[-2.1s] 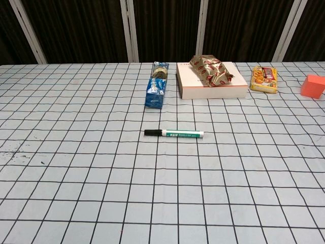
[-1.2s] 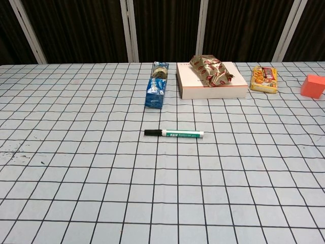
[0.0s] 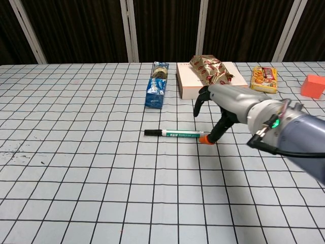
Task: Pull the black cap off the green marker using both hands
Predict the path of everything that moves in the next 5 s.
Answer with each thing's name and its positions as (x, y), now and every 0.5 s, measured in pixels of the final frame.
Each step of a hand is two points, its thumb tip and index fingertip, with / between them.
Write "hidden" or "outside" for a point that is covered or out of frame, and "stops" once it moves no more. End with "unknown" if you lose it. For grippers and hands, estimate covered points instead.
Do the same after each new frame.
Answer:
green and white marker: (179, 134) (179, 134) (179, 134) (179, 134) (179, 134) (180, 134) (181, 134) (180, 134) (175, 129) (174, 114) (183, 80)
black marker cap: (153, 133) (153, 133) (153, 133) (153, 133) (153, 133) (153, 133) (155, 133) (154, 133) (148, 130) (144, 113) (146, 76)
right robot hand: (201, 139)/(196, 115) (188, 135)/(186, 117) (185, 135)/(183, 120) (188, 138)/(186, 126) (185, 138)/(184, 129) (184, 137)/(184, 129) (185, 137)/(186, 129) (184, 137)/(185, 129) (180, 132)/(181, 125) (179, 117)/(180, 110) (191, 84)/(192, 75)

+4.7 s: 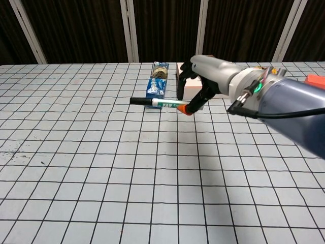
green and white marker: (173, 104) (189, 64) (185, 79) (179, 78) (169, 75) (150, 77) (142, 73) stops
black marker cap: (141, 102) (150, 59) (147, 76) (139, 75) (127, 71) (105, 73) (99, 70) (99, 71) (97, 70) (96, 70) (97, 73)
left robot hand: outside (5, 107)/(16, 51) (64, 72)/(73, 34) (81, 81)/(90, 48) (86, 83)/(93, 53) (88, 82)/(94, 54) (90, 82)/(96, 56) (87, 81)/(93, 56) (88, 81)/(91, 59) (89, 80)/(91, 61) (91, 80)/(92, 64)
right robot hand: (178, 107)/(180, 99) (199, 69)/(200, 59) (194, 83)/(196, 73) (188, 82)/(189, 72) (177, 78)/(179, 68) (158, 80)/(160, 70) (149, 76)/(152, 67) stops

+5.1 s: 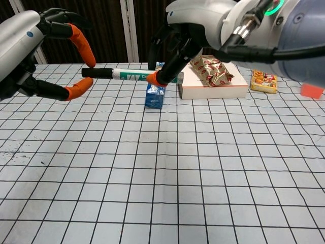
green and white marker: (141, 76) (141, 76) (141, 77) (148, 79) (162, 89) (173, 110) (178, 125) (183, 127) (189, 127) (197, 136) (203, 145)
black marker cap: (97, 73) (96, 73) (97, 74) (90, 72) (62, 75) (51, 100) (67, 129) (87, 138) (92, 144) stops
left robot hand: (91, 80)/(92, 65) (92, 80)/(93, 66) (92, 80)/(93, 67) (85, 79)/(86, 66) (57, 81)/(58, 68) (46, 106)/(47, 95) (63, 134)/(64, 124) (80, 142)/(82, 123) (75, 138)/(81, 98) outside outside
right robot hand: (148, 78)/(151, 69) (147, 79)/(151, 70) (149, 80)/(152, 71) (156, 82)/(159, 73) (170, 93)/(173, 83) (181, 113)/(182, 104) (186, 129)/(187, 120) (191, 130)/(192, 121) (196, 130)/(197, 122) (204, 139)/(205, 131) (209, 148)/(209, 140)

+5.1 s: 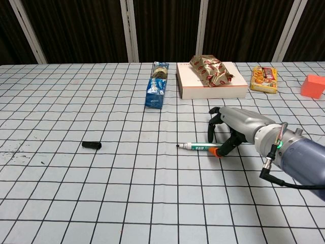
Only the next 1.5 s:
green and white marker: (204, 147) (207, 149) (208, 148) (209, 151)
right robot hand: (210, 149)/(210, 142) (215, 151)/(213, 141) (224, 140)/(213, 118) (231, 115)/(222, 79)

